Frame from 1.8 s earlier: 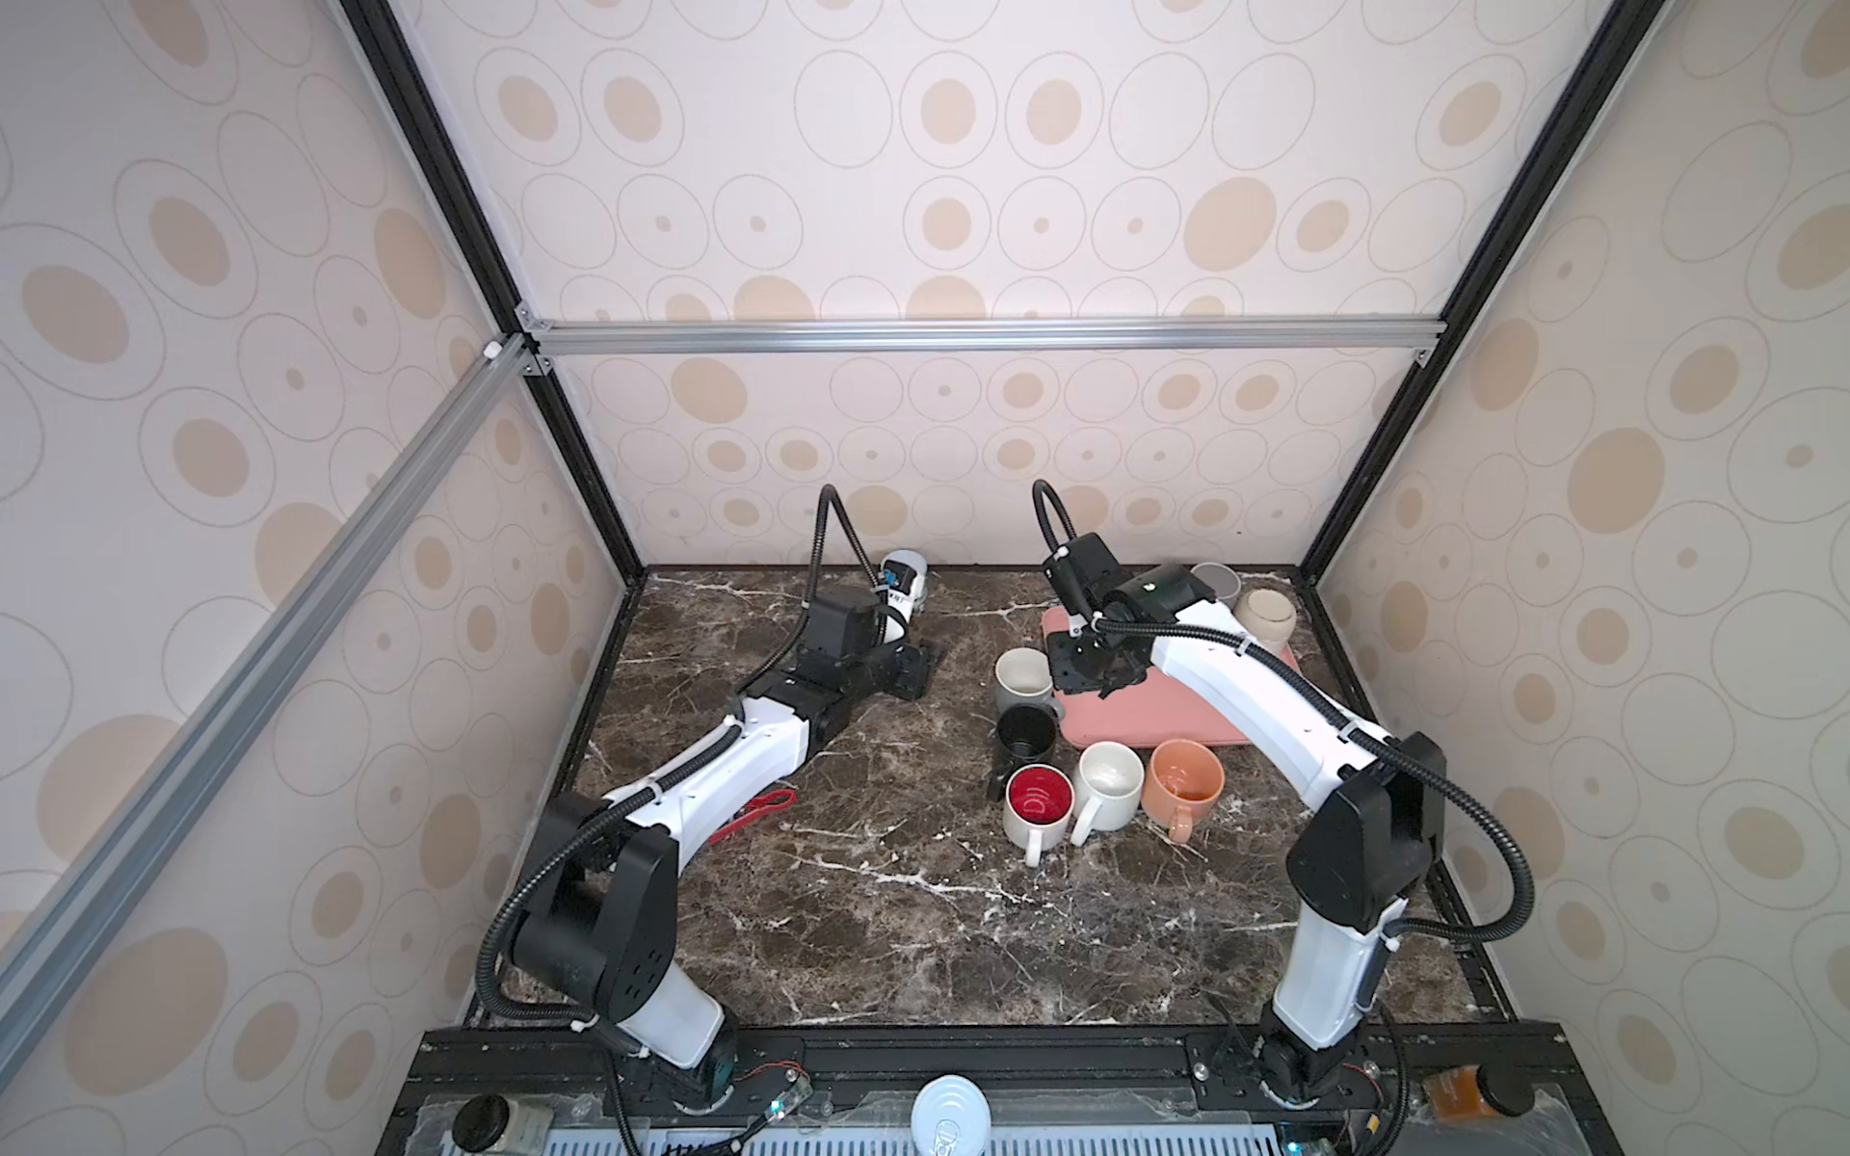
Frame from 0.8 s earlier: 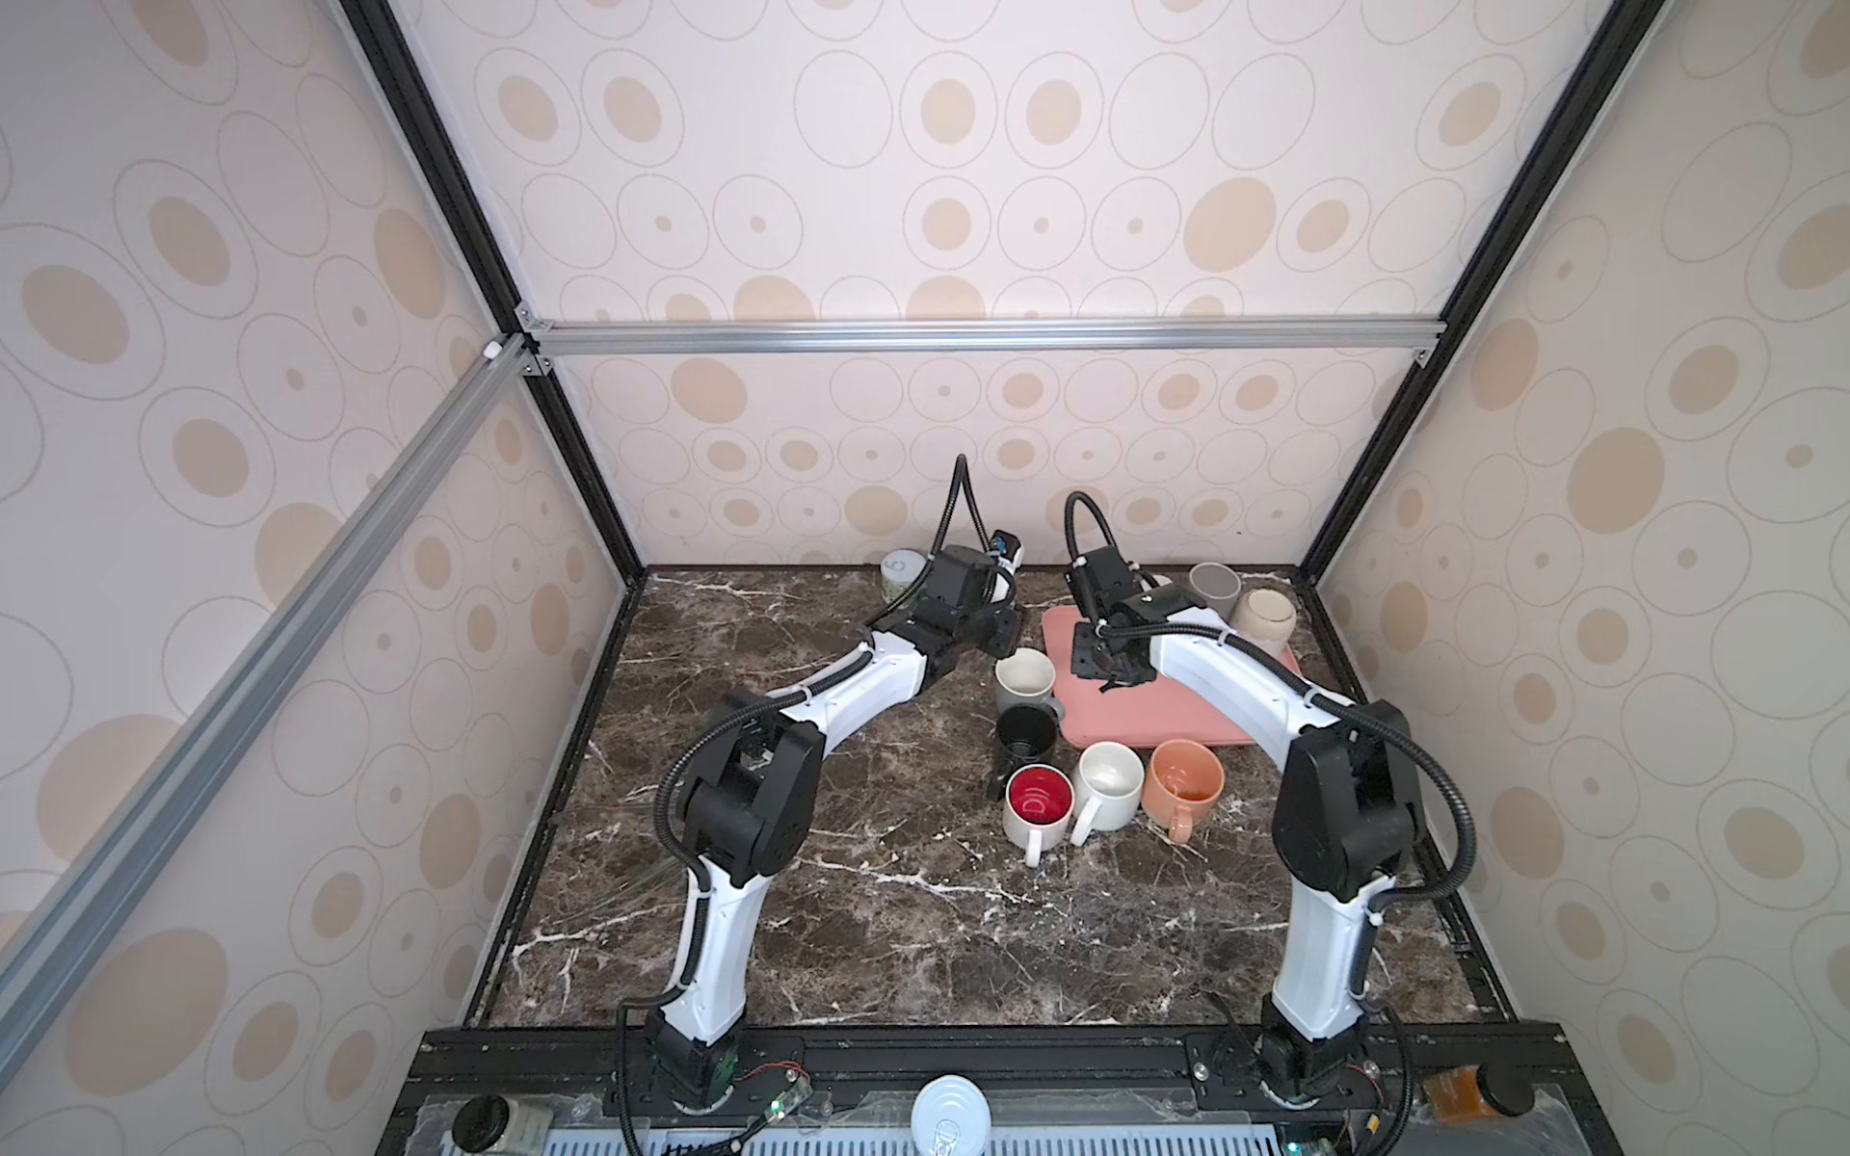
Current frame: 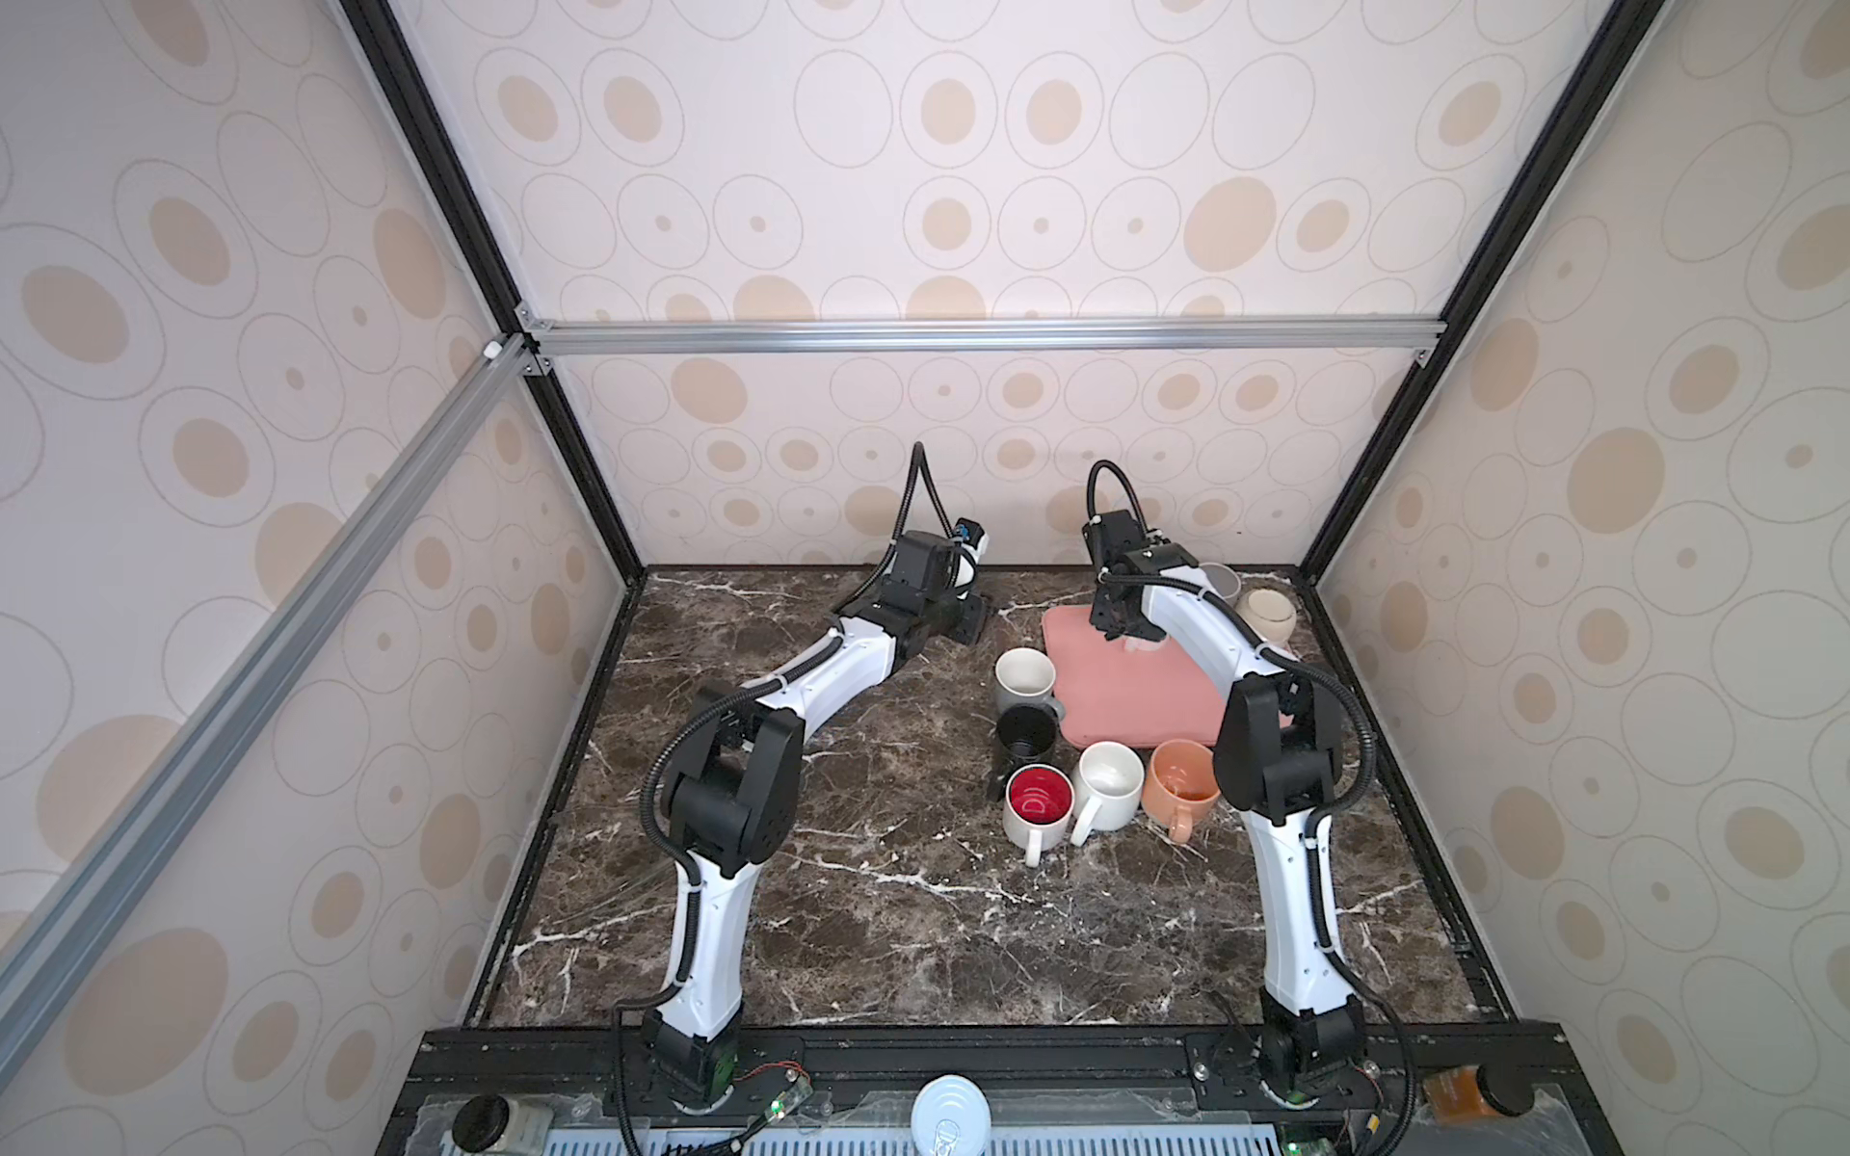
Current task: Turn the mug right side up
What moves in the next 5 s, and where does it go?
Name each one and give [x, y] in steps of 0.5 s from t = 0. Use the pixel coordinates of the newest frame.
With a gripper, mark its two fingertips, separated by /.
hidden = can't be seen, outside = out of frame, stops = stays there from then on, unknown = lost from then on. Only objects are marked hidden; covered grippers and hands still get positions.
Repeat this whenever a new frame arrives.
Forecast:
pale pink mug: [1145, 616] hidden hidden hidden hidden hidden hidden [1045, 591] [1012, 579] [994, 584] [989, 596]
robot's left gripper: [963, 593]/[999, 608] [968, 598]/[1004, 613] [962, 609]/[998, 624] [965, 616]/[1003, 632] [964, 617]/[1003, 635] [959, 617]/[998, 636] [945, 606]/[990, 625] [895, 580]/[938, 585] [928, 587]/[949, 589] [966, 604]/[977, 606] [965, 594]/[967, 596]
robot's right gripper: [1120, 612]/[1149, 619] [1138, 622]/[1165, 630] [1137, 630]/[1146, 632] [1106, 671]/[1115, 672] [1094, 674]/[1102, 674] [1099, 673]/[1107, 673] [1092, 646]/[1100, 646] [1031, 625]/[1037, 626] [999, 621]/[1004, 622] [981, 633]/[984, 634] [963, 632]/[965, 633]

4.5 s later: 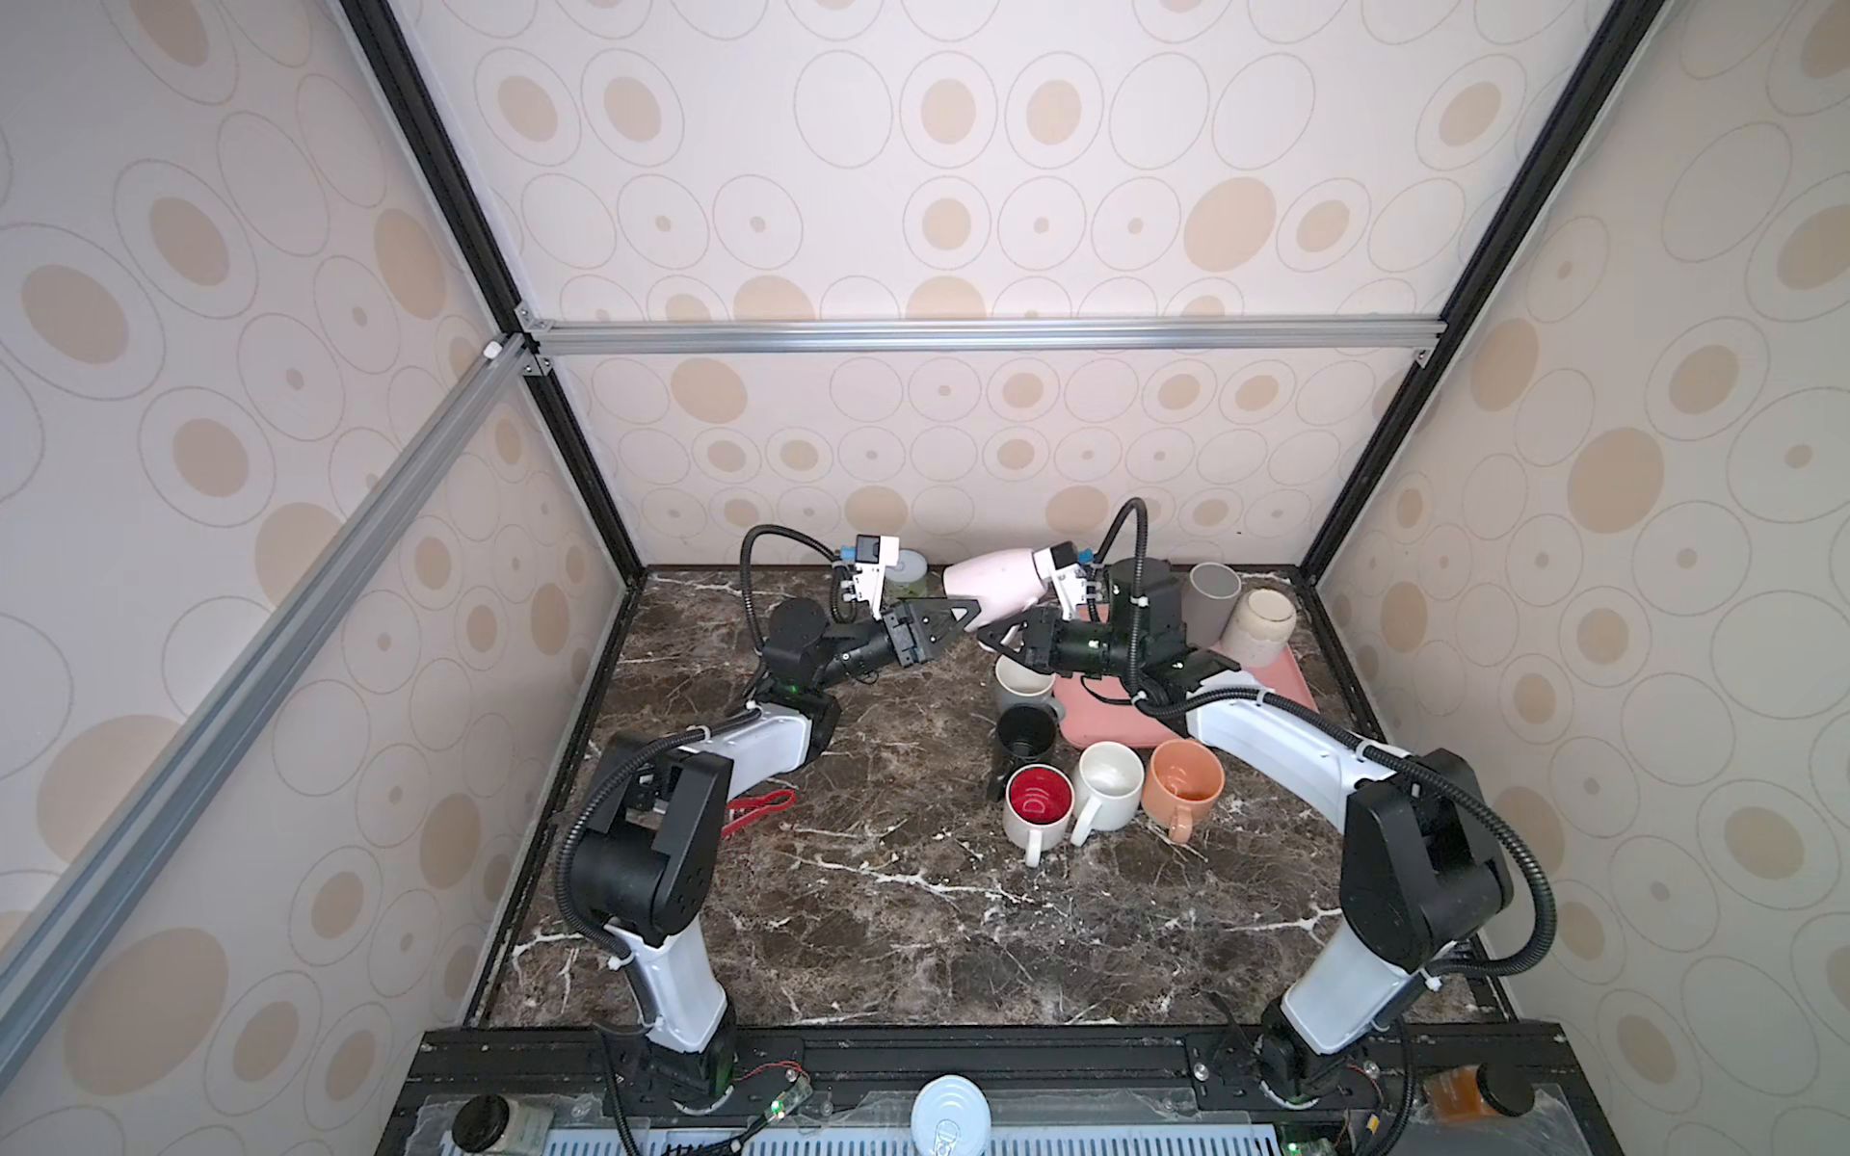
pale pink mug: [994, 584] [989, 596] [984, 607] [970, 633] [954, 661] [951, 684] [957, 696] stops
robot's left gripper: [966, 604]/[977, 606] [965, 594]/[967, 596] [967, 609]/[967, 609] [981, 639]/[981, 639] [953, 645]/[956, 646] [962, 685]/[965, 687] [974, 704]/[978, 706] [975, 705]/[978, 707] [971, 688]/[988, 701] [974, 675]/[994, 688] [971, 666]/[993, 683]
robot's right gripper: [981, 633]/[984, 634] [963, 632]/[965, 633] [957, 649]/[970, 651] [992, 677]/[1016, 678] [1060, 689]/[1091, 691] [1086, 691]/[1121, 694] [1104, 704]/[1140, 707] stops

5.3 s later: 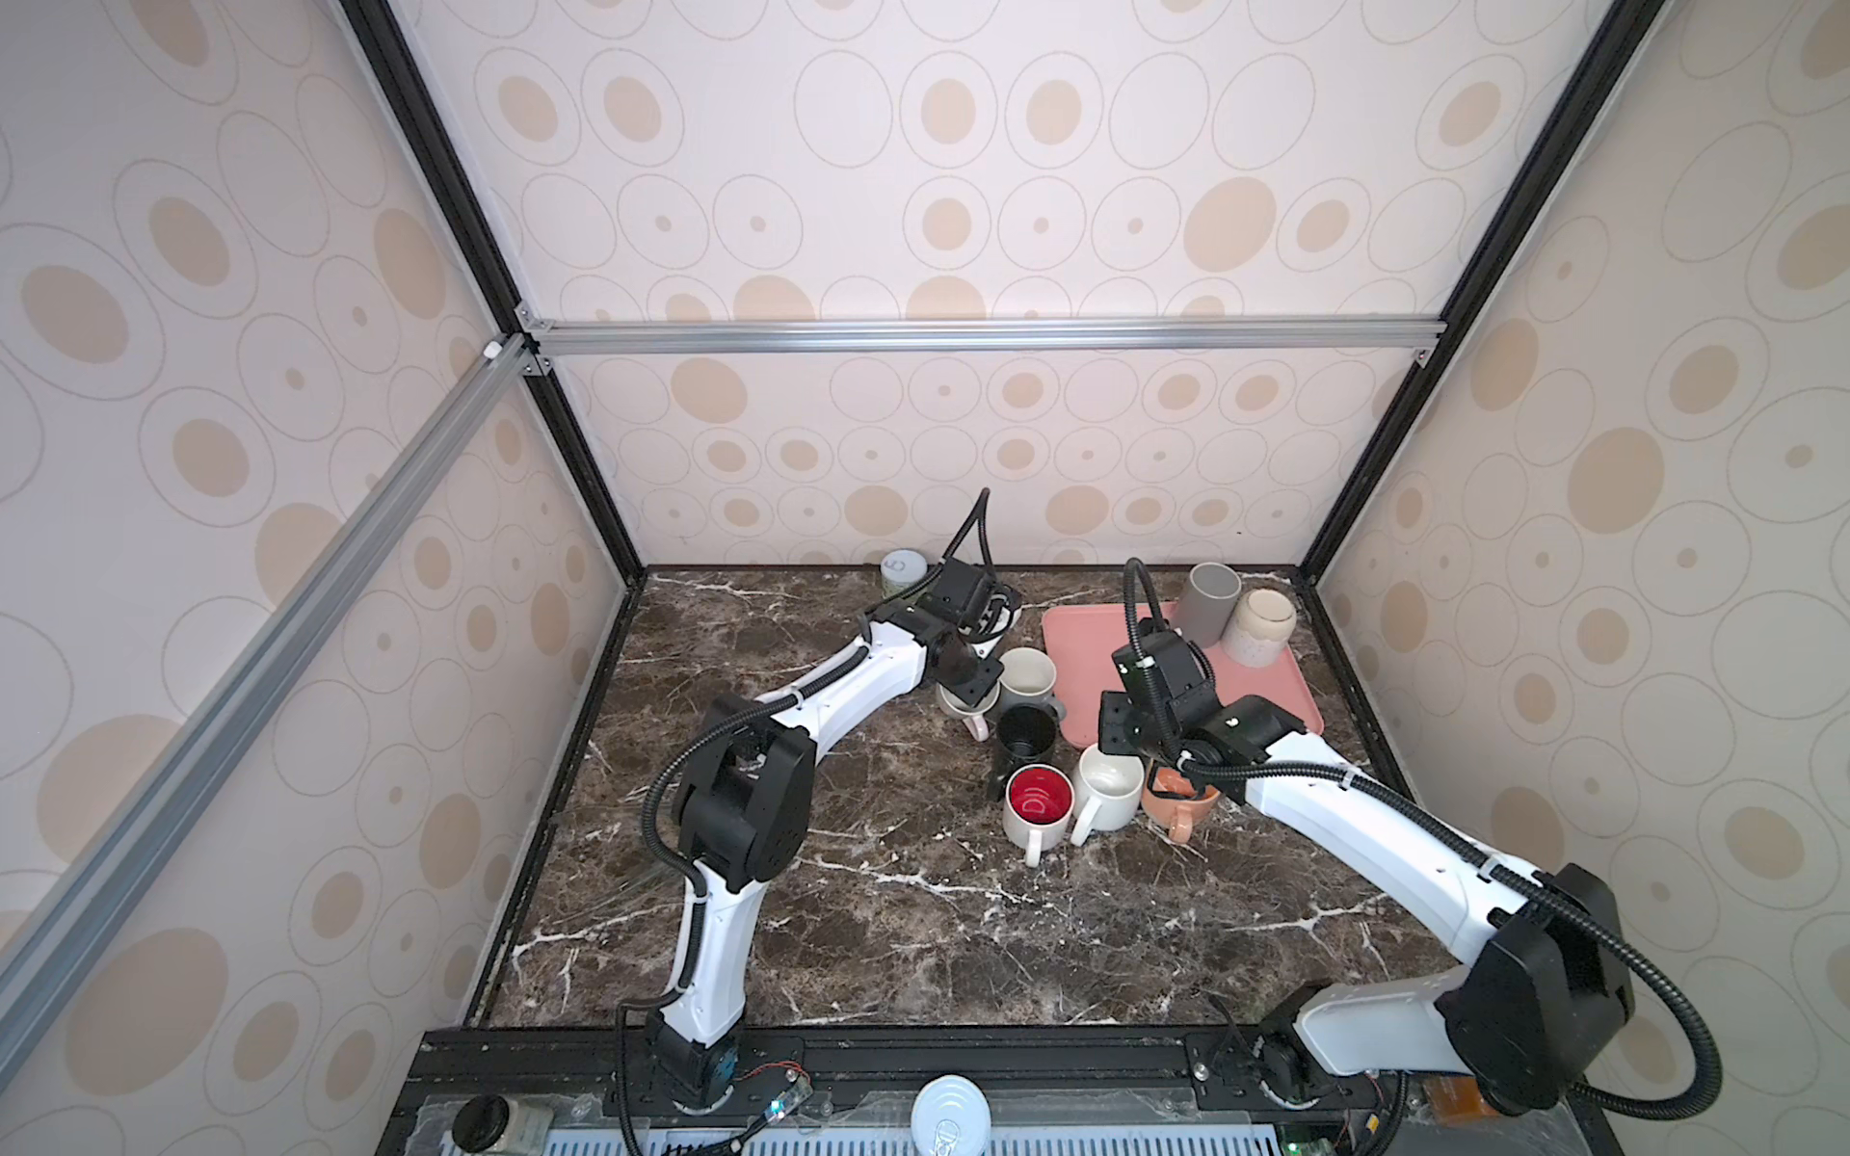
gray mug: [1208, 601] [1208, 601] [1208, 601] [1208, 601] hidden [1203, 606] [1205, 604] [1197, 608] [1171, 630] [1160, 657] [1153, 673]
robot's left gripper: [969, 669]/[992, 686] [966, 656]/[988, 672] [963, 650]/[986, 666] [970, 626]/[993, 643] [986, 589]/[1013, 606] [1004, 566]/[1030, 583] [985, 559]/[1011, 575] [982, 562]/[1008, 578] [982, 566]/[1008, 581] [980, 576]/[1005, 590] [1060, 600]/[1080, 616]
robot's right gripper: [1101, 709]/[1137, 712] [1099, 712]/[1135, 714] [1098, 707]/[1135, 709] [1131, 637]/[1170, 642] [1168, 587]/[1208, 596] [1200, 554]/[1239, 567] [1206, 543]/[1240, 560] [1202, 543]/[1231, 559] [1180, 574]/[1205, 588] [1157, 610]/[1184, 625] [1198, 601]/[1221, 612]

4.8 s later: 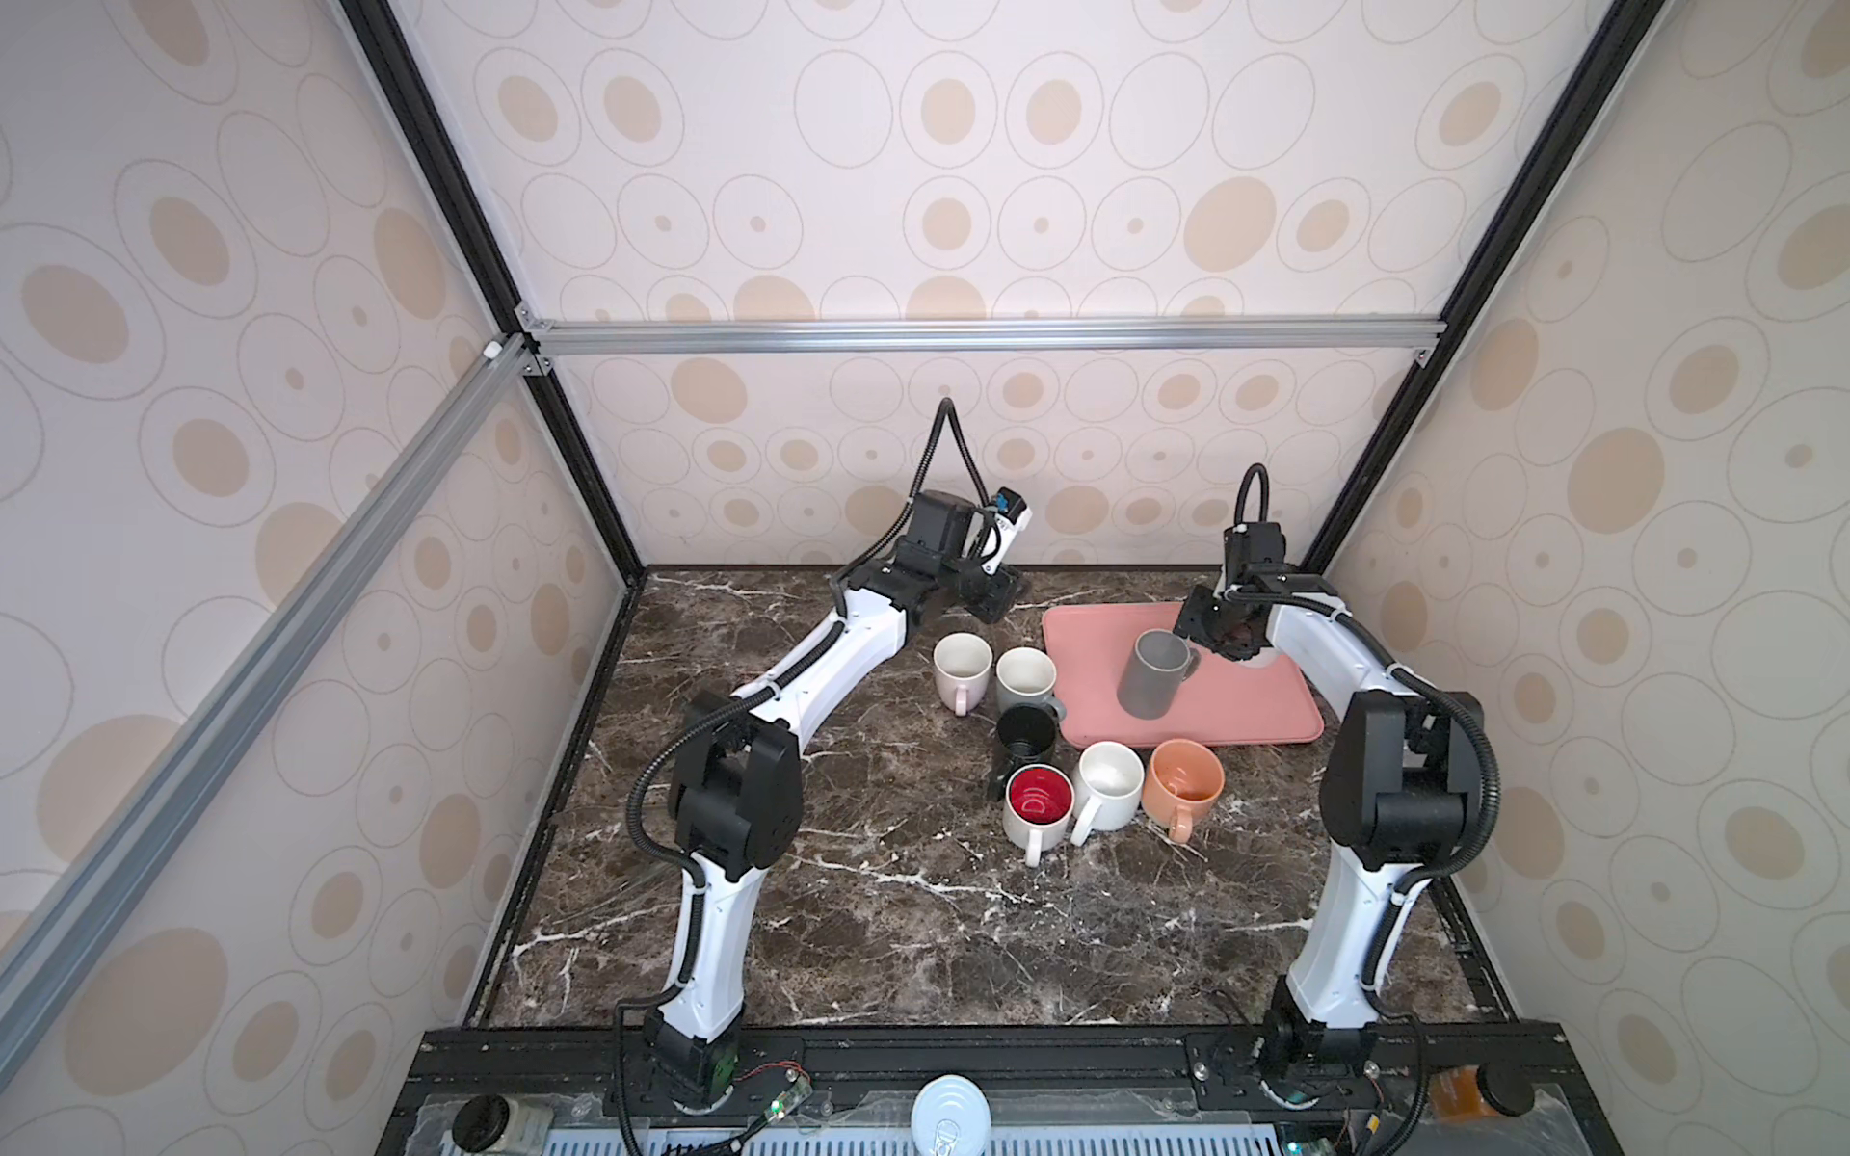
gray mug: [1153, 673] [1153, 673] [1151, 679] [1139, 679] [1126, 665] [1115, 653] [1113, 653] [1113, 653] [1116, 651] [1108, 631] [1089, 598]
robot's left gripper: [1008, 573]/[1031, 588] [1126, 645]/[1142, 661] [1151, 693]/[1162, 704] [1136, 683]/[1147, 693] [1117, 646]/[1130, 655] [1078, 626]/[1096, 639] [1054, 651]/[1074, 665] [1027, 655]/[1047, 667] [1018, 649]/[1038, 661] [1018, 654]/[1039, 665] [965, 617]/[1003, 633]
robot's right gripper: [1182, 617]/[1211, 631] [1185, 622]/[1208, 630] [1182, 677]/[1202, 685] [1165, 691]/[1185, 699] [1148, 674]/[1168, 680] [1154, 658]/[1182, 663] [1124, 666]/[1157, 668] [1119, 661]/[1148, 661] [1124, 664]/[1135, 663] [1125, 669]/[1133, 668] [1103, 621]/[1111, 619]

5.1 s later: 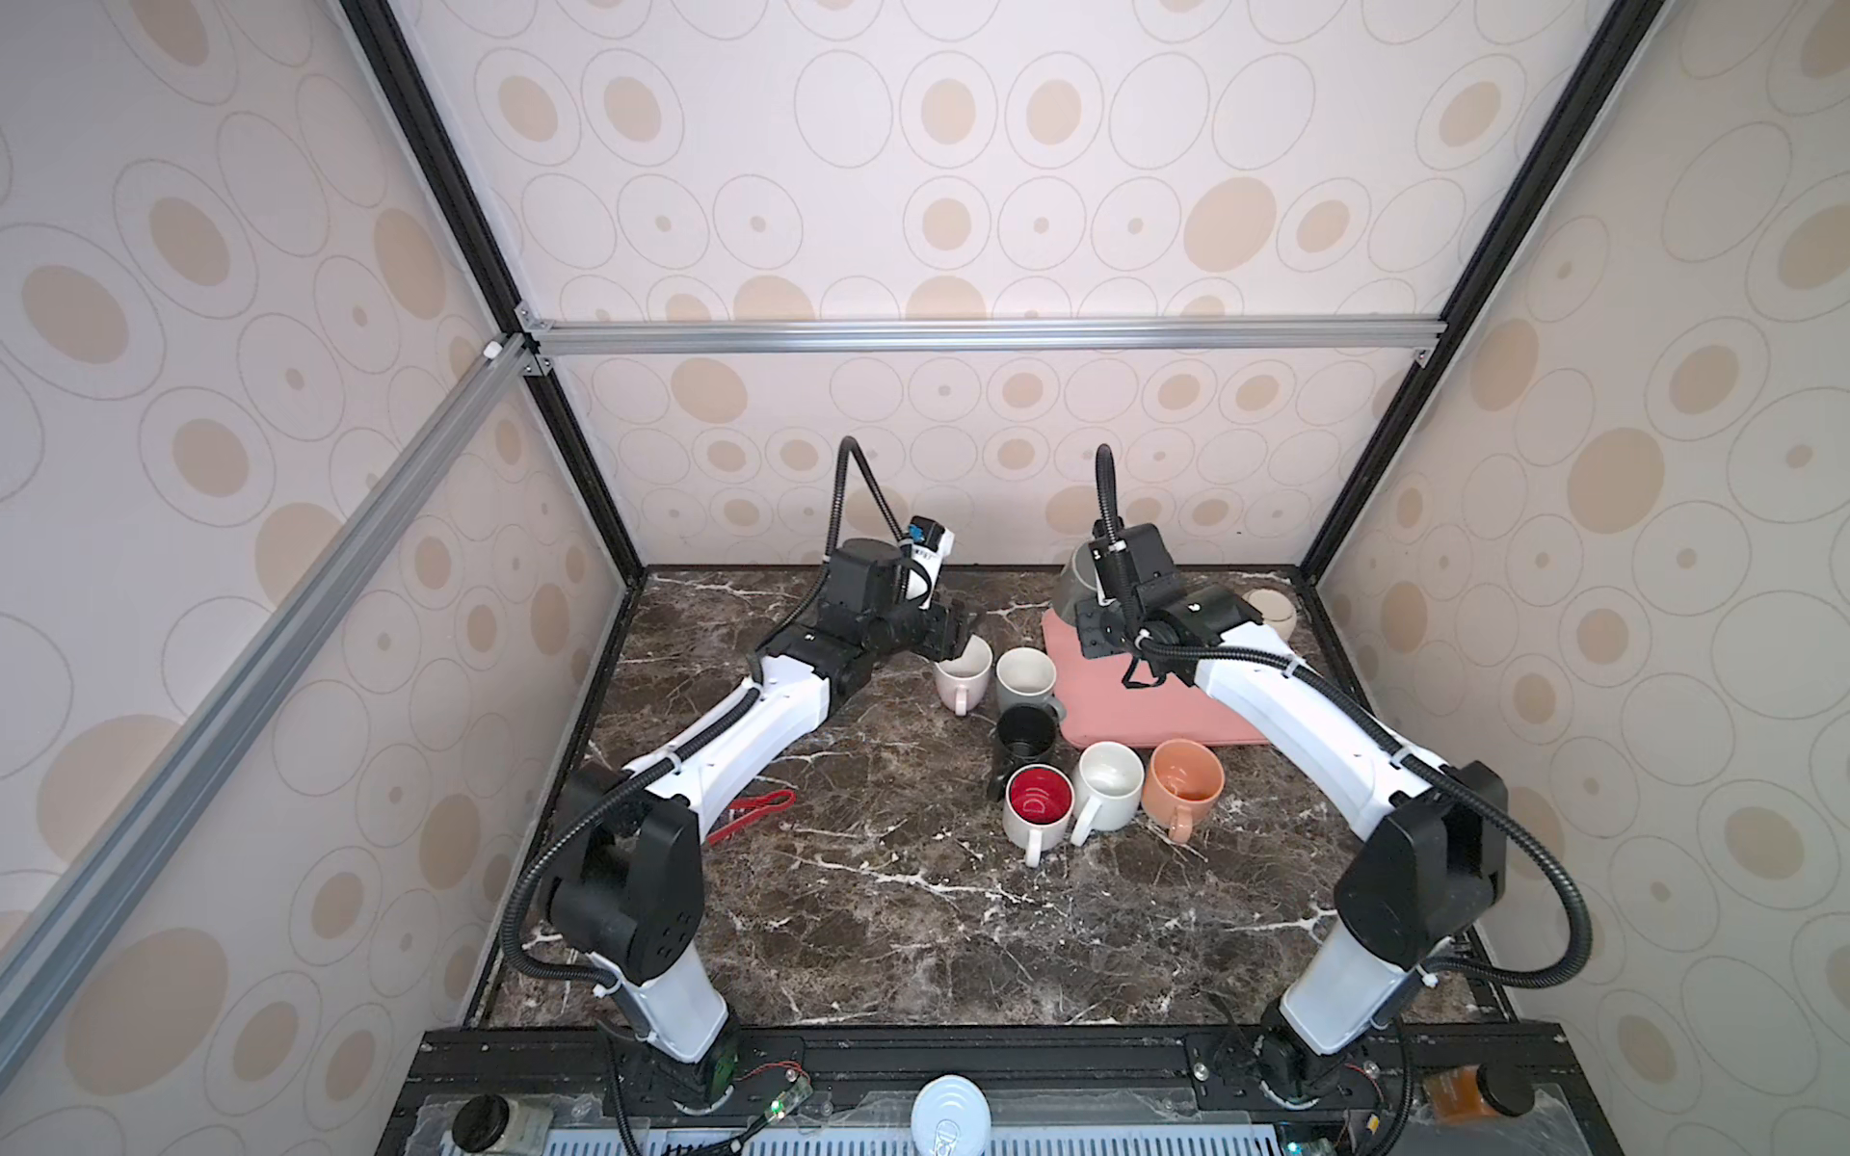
gray mug: [1084, 590] [1023, 590] [980, 572] [947, 582] [917, 594] [914, 602] [907, 623] [874, 661] [860, 705] [888, 740] [939, 748]
robot's left gripper: [941, 598]/[982, 613] [861, 598]/[904, 596] [883, 602]/[902, 599] [907, 606]/[905, 602] [908, 595]/[906, 594] [909, 598]/[908, 598] [919, 619]/[919, 619] [890, 633]/[894, 634] [875, 711]/[881, 713] [920, 750]/[926, 753] [970, 761]/[975, 764]
robot's right gripper: [1100, 611]/[1109, 610] [1034, 620]/[1041, 620] [989, 602]/[994, 602] [960, 616]/[963, 617] [933, 627]/[935, 629] [926, 635]/[930, 636] [955, 658]/[975, 660] [989, 692]/[1016, 691] [1014, 693]/[1043, 692] [1058, 690]/[1093, 693] [1082, 700]/[1117, 704]

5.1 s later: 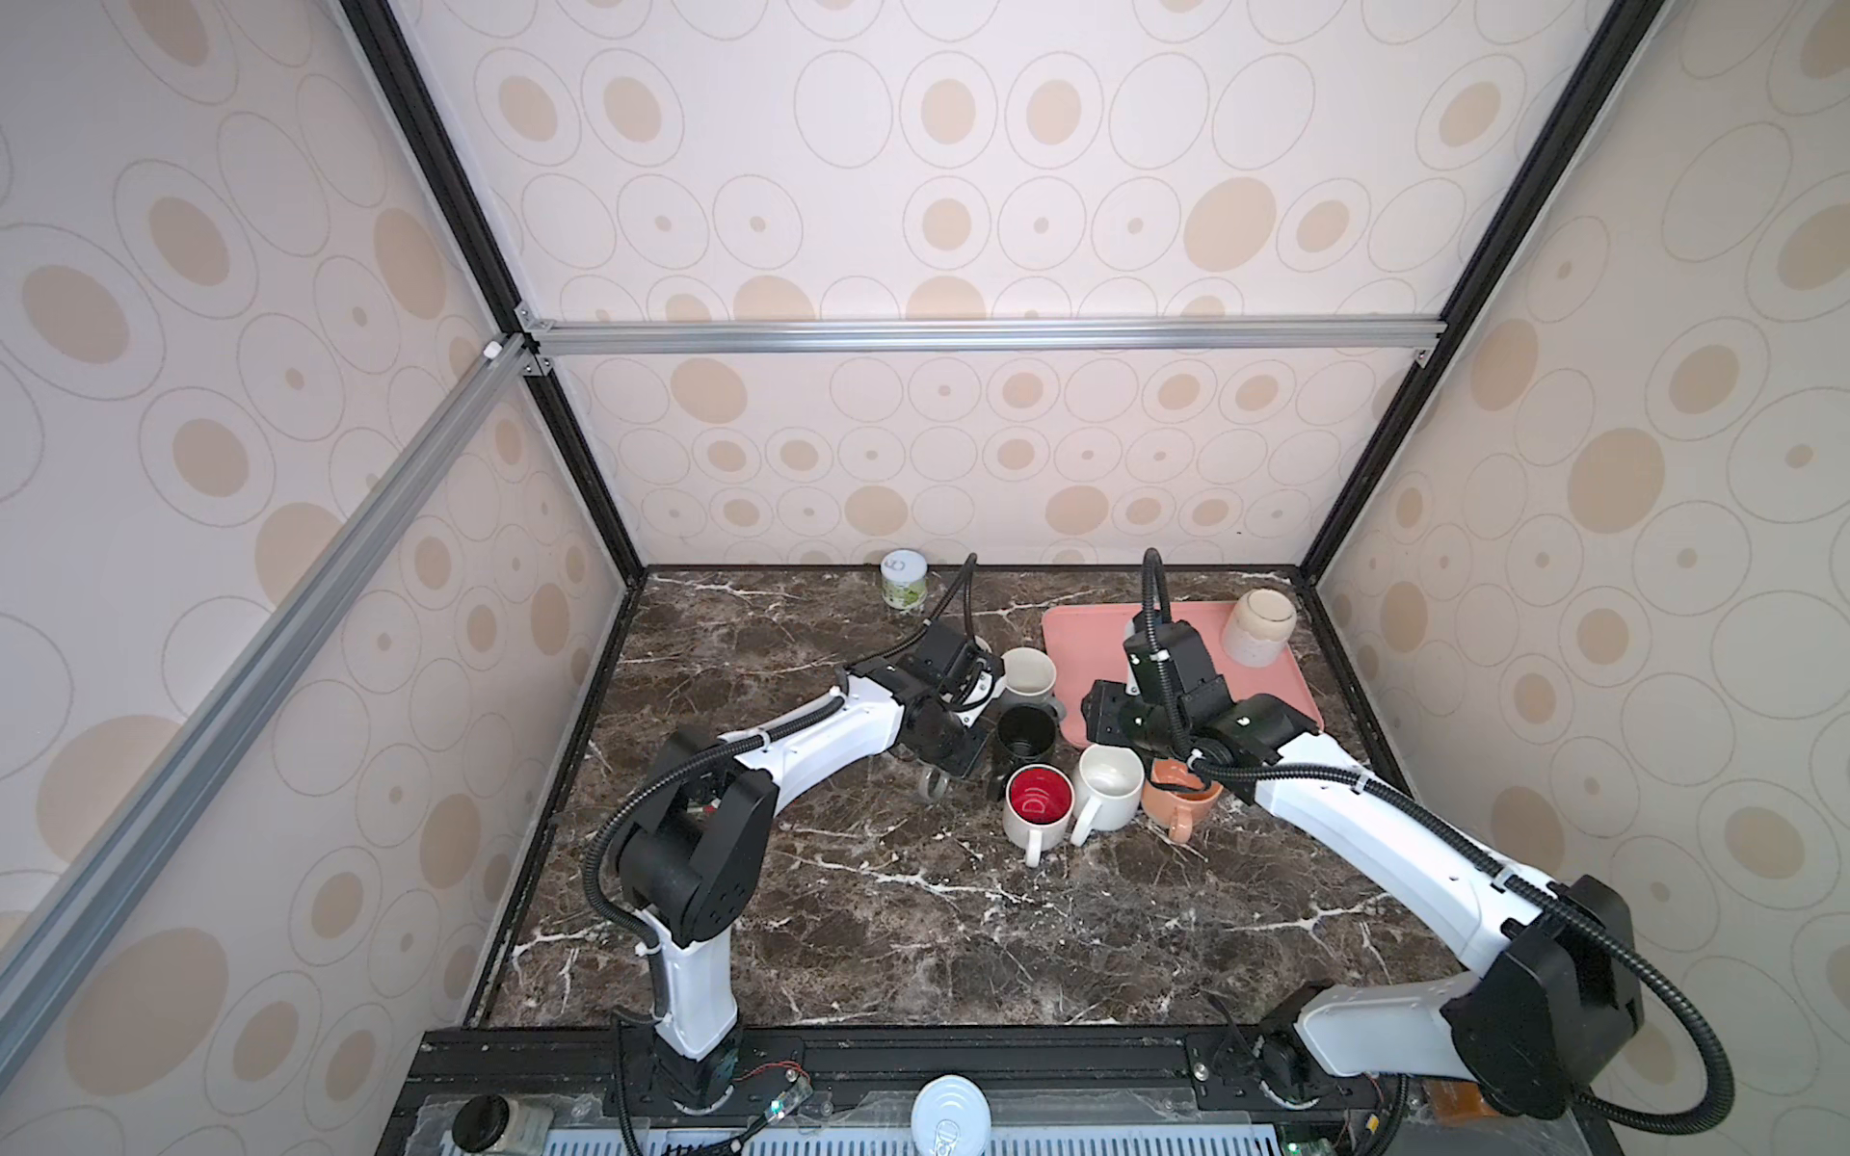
cream mug: [1257, 627] [1257, 627] [1257, 627] hidden hidden [1257, 627] [1257, 627] [1246, 624] [1211, 633] [1121, 659] [1101, 665]
robot's left gripper: [973, 758]/[979, 761] [981, 733]/[996, 741] [980, 692]/[1002, 704] [996, 659]/[1019, 673] [1012, 652]/[1038, 667] [1027, 626]/[1052, 639] [1019, 627]/[1043, 639] [1014, 638]/[1038, 650] [1008, 651]/[1032, 663] [1023, 634]/[1047, 645] [1091, 662]/[1111, 675]
robot's right gripper: [1084, 699]/[1119, 704] [1095, 699]/[1130, 705] [1139, 683]/[1178, 691] [1191, 644]/[1231, 653] [1266, 603]/[1304, 622] [1282, 604]/[1310, 629] [1294, 573]/[1320, 597] [1271, 586]/[1292, 607] [1237, 601]/[1252, 617] [1149, 621]/[1171, 638] [1154, 549]/[1177, 560]

